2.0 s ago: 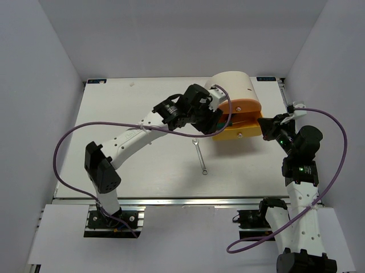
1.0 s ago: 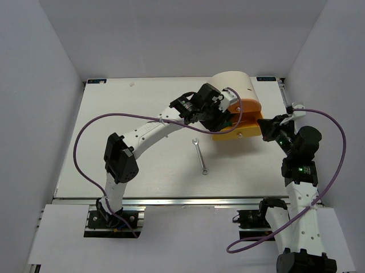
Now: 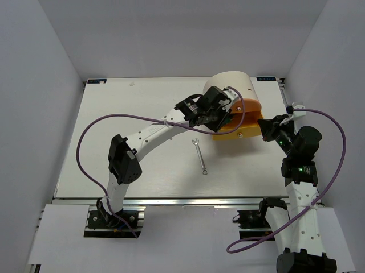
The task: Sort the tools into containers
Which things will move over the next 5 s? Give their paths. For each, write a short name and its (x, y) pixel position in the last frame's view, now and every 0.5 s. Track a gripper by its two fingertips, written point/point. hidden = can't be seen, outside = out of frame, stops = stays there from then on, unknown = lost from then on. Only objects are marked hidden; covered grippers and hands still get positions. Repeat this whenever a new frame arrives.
cream rounded drawer cabinet: (232, 101) (232, 101) (232, 101) (232, 101) (232, 101) (232, 101) (230, 98) (226, 94) (225, 92) stops
yellow drawer: (237, 126) (237, 126) (237, 126) (237, 126) (237, 126) (237, 126) (235, 119) (230, 113) (228, 109) stops
robot's left gripper: (216, 123)/(221, 127) (221, 124)/(226, 127) (218, 125)/(223, 128) (218, 123)/(226, 127) (204, 123)/(208, 124) (170, 135)/(184, 134) (170, 136)/(184, 133) (170, 137)/(185, 134) (171, 138)/(185, 134) stops
robot's right gripper: (259, 119)/(259, 119) (259, 120)/(259, 120) (259, 120)/(259, 120) (258, 121)/(258, 121) (247, 131)/(247, 131) (248, 141)/(248, 141) (243, 124)/(243, 124) (232, 114)/(232, 114) (236, 108)/(236, 108) (234, 107)/(236, 105) (234, 104)/(234, 104)

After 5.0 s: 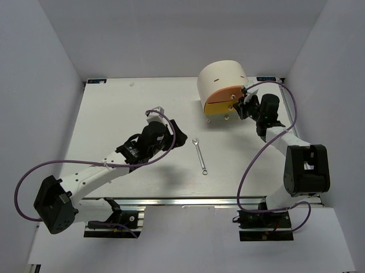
cream rounded drawer cabinet: (225, 91) (225, 91) (225, 91) (225, 89) (225, 90) (227, 95) (228, 100) stops
yellow drawer: (229, 107) (229, 107) (229, 107) (228, 106) (228, 107) (229, 113) (231, 118) stops
grey-green drawer: (227, 116) (227, 116) (227, 116) (226, 115) (226, 116) (227, 121) (229, 126) (230, 128) (230, 129) (230, 133) (230, 134)
robot's left gripper: (172, 139)/(186, 136) (171, 142)/(185, 138) (171, 142)/(185, 139) (171, 143)/(186, 140) (172, 143)/(187, 140) (180, 145)/(194, 143) (200, 134)/(214, 135) (203, 120)/(217, 124) (199, 116)/(213, 121) (200, 114)/(214, 119) (202, 114)/(216, 119)
robot's right gripper: (234, 104)/(234, 104) (231, 128)/(237, 126) (227, 126)/(233, 129) (225, 113)/(229, 116) (224, 114)/(226, 115) (228, 130)/(230, 131) (228, 129)/(230, 131) (229, 130)/(231, 131) (230, 131)/(232, 133) (230, 138)/(232, 139) (230, 141)/(232, 143)

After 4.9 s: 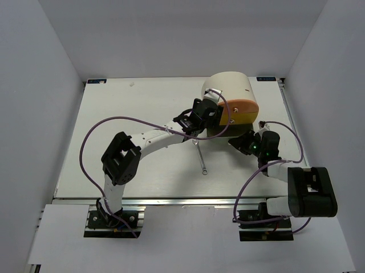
silver wrench: (200, 156) (200, 156) (200, 156) (200, 156) (201, 156) (198, 156) (198, 159) (198, 156) (199, 151) (220, 138) (229, 134)
robot's left gripper: (201, 114)/(216, 119) (201, 115)/(216, 119) (178, 119)/(185, 119) (148, 142)/(157, 139) (149, 145)/(160, 141) (147, 144)/(158, 141) (146, 145)/(157, 141) (146, 145)/(157, 141) (147, 145)/(158, 141) stops
robot's right gripper: (230, 141)/(232, 142) (225, 151)/(232, 155) (202, 148)/(205, 145) (199, 160)/(205, 154) (196, 157)/(202, 152) (195, 154)/(197, 153) (195, 158)/(196, 156) (193, 158)/(195, 156) (194, 150)/(195, 148) (223, 137)/(223, 135) (226, 135)/(226, 131)

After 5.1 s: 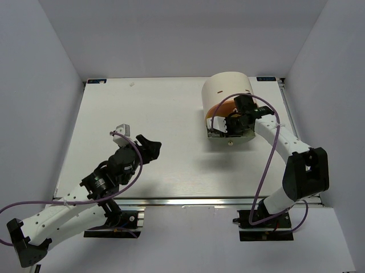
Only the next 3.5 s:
robot's left gripper: (149, 146)/(160, 142) (168, 133)/(168, 133) (185, 74)/(199, 74) (203, 75)/(212, 75) (208, 78)/(214, 79) (201, 79)/(210, 78) (166, 64)/(177, 59) unknown
robot's right gripper: (227, 135)/(226, 129) (230, 130)/(230, 130) (230, 155)/(230, 155) (229, 143)/(229, 143) (229, 135)/(229, 135) (229, 133)/(229, 133) (223, 150)/(232, 135) unknown

